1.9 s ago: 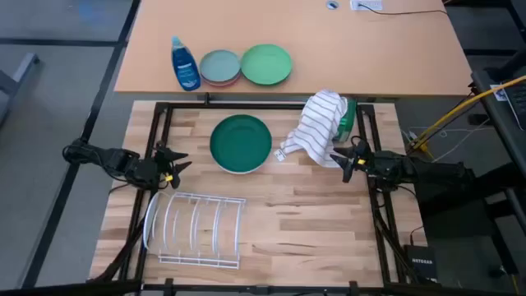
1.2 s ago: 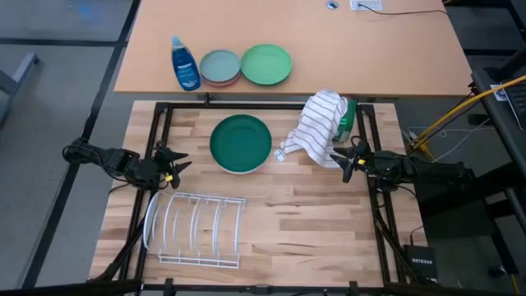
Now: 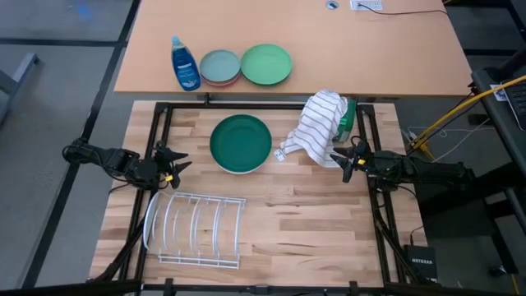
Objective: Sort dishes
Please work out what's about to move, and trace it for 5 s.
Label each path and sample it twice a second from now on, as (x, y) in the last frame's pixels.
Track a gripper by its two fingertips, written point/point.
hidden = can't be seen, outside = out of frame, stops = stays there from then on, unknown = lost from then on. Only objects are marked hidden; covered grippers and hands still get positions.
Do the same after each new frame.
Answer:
robot's right gripper: (330, 156)/(333, 150) (331, 147)/(333, 143) (338, 134)/(339, 132) (320, 136)/(322, 134) (287, 135)/(291, 132) (264, 127)/(271, 123) (263, 121)/(270, 120) (268, 124)/(275, 123) (266, 135)/(272, 134) (266, 136)/(269, 136) (264, 129)/(264, 129)

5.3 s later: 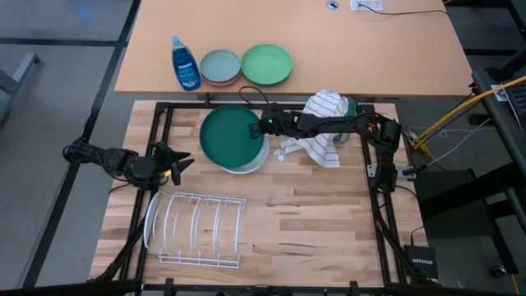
dark green plate: (232, 136) (222, 127) (219, 124) (218, 129) (213, 130) (207, 127) (204, 107) (203, 99) (203, 98) (203, 99) (209, 109)
robot's left gripper: (191, 154)/(194, 160) (195, 155)/(197, 163) (191, 153)/(192, 163) (184, 146)/(185, 155) (168, 133)/(169, 143) (170, 135)/(170, 144) (174, 137)/(174, 147) (173, 125)/(177, 133) (173, 125)/(177, 133) (171, 119)/(175, 125) (173, 121)/(178, 128)
robot's right gripper: (258, 122)/(258, 122) (249, 111)/(249, 110) (247, 109)/(247, 109) (242, 114)/(243, 114) (233, 106)/(233, 106) (225, 98)/(225, 98) (231, 79)/(231, 79) (233, 78)/(233, 78) (232, 80)/(232, 80) (234, 81)/(234, 81) (240, 89)/(240, 89)

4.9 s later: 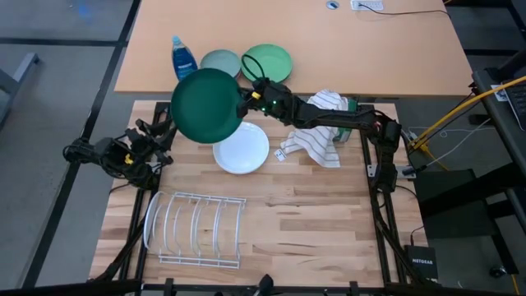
dark green plate: (207, 106) (217, 119) (228, 132) (230, 164) (229, 169) (229, 171) (228, 171) (228, 171) (228, 169) (227, 167) (222, 154)
robot's left gripper: (173, 121)/(177, 127) (175, 123)/(179, 130) (177, 143)/(178, 153) (180, 154)/(179, 164) (180, 159)/(177, 169) (179, 159)/(178, 170) (189, 155)/(188, 166) (191, 162)/(187, 175) (205, 173)/(202, 186) (203, 180)/(203, 181) (202, 173)/(202, 173)
robot's right gripper: (238, 88)/(238, 88) (241, 93)/(242, 93) (249, 127)/(250, 127) (253, 154)/(254, 154) (252, 160)/(253, 160) (252, 159)/(253, 159) (252, 159)/(253, 159) (252, 159)/(253, 159) (252, 160)/(253, 160) (251, 158)/(252, 159) (248, 139)/(249, 139)

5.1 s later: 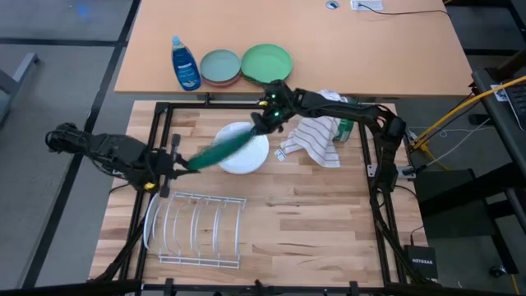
dark green plate: (221, 150) (201, 127) (195, 141) (180, 140) (171, 152) (161, 167) (154, 181) (150, 196) (150, 206) (152, 210) (152, 210)
white wire dish rack: (198, 229) (198, 229) (198, 229) (198, 229) (198, 229) (194, 232) (189, 235) stops
pale blue plate: (151, 220) (151, 220) (151, 220) (151, 220) (151, 220) (146, 223) (140, 226) stops
robot's left gripper: (200, 168)/(200, 169) (188, 142)/(188, 142) (185, 141)/(185, 141) (173, 137)/(173, 137) (166, 140)/(166, 140) (163, 151)/(163, 151) (159, 161)/(160, 161) (159, 178)/(159, 177) (166, 186)/(166, 186) stops
robot's right gripper: (249, 134)/(250, 134) (256, 111)/(257, 111) (253, 119)/(254, 118) (250, 127)/(251, 126) (250, 126)/(251, 126) (250, 126)/(251, 125) (250, 127)/(250, 126) (244, 141)/(244, 139) (242, 154)/(242, 152) (246, 174)/(245, 173) (241, 196)/(240, 194)

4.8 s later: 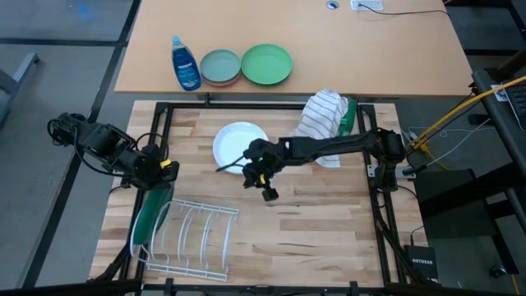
dark green plate: (152, 210) (152, 210) (153, 210) (154, 211) (151, 220) (151, 222) (151, 224) (151, 227) (152, 229) (155, 230) (158, 232)
robot's left gripper: (169, 188)/(170, 188) (169, 188)/(169, 188) (169, 188)/(170, 188) (169, 191)/(171, 191) (165, 198)/(166, 197) (163, 202)/(164, 201) (161, 201)/(166, 201) (159, 203)/(166, 205) (152, 208)/(161, 210) (152, 213)/(160, 216) (144, 217)/(152, 220)
robot's right gripper: (245, 188)/(244, 186) (241, 209)/(239, 206) (235, 223)/(229, 212) (229, 215)/(226, 208) (226, 207)/(226, 205) (226, 205)/(226, 204) (226, 205)/(226, 204) (227, 205)/(227, 203) (227, 203)/(227, 202) (228, 199)/(228, 198) (228, 198)/(228, 197)

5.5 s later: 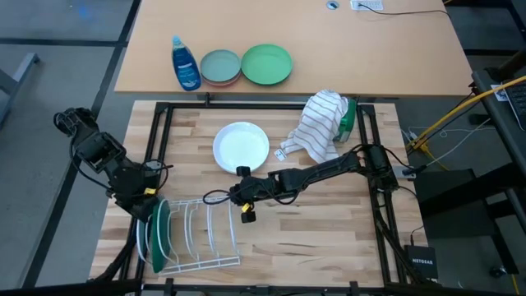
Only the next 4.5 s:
dark green plate: (160, 234) (161, 234) (161, 233) (161, 233) (162, 233) (162, 232) (162, 224) (164, 220) stops
white wire dish rack: (193, 233) (193, 232) (192, 231) (193, 231) (193, 231) (193, 230) (193, 225) (196, 222) stops
pale blue plate: (143, 232) (143, 231) (143, 230) (143, 230) (144, 230) (144, 229) (146, 220) (149, 216) stops
robot's left gripper: (139, 218)/(145, 222) (141, 226)/(148, 229) (126, 222)/(135, 226) (131, 225)/(140, 229) (135, 224)/(145, 227) (140, 222)/(146, 224) (147, 210)/(149, 211) (152, 207)/(155, 208) (149, 208)/(155, 211) (146, 202)/(152, 204)
robot's right gripper: (228, 198)/(228, 197) (228, 197)/(228, 196) (228, 197)/(228, 196) (229, 197)/(228, 196) (228, 197)/(228, 196) (228, 194)/(228, 193) (230, 190)/(230, 189) (232, 186)/(232, 185) (232, 191)/(231, 184) (238, 191)/(238, 182)

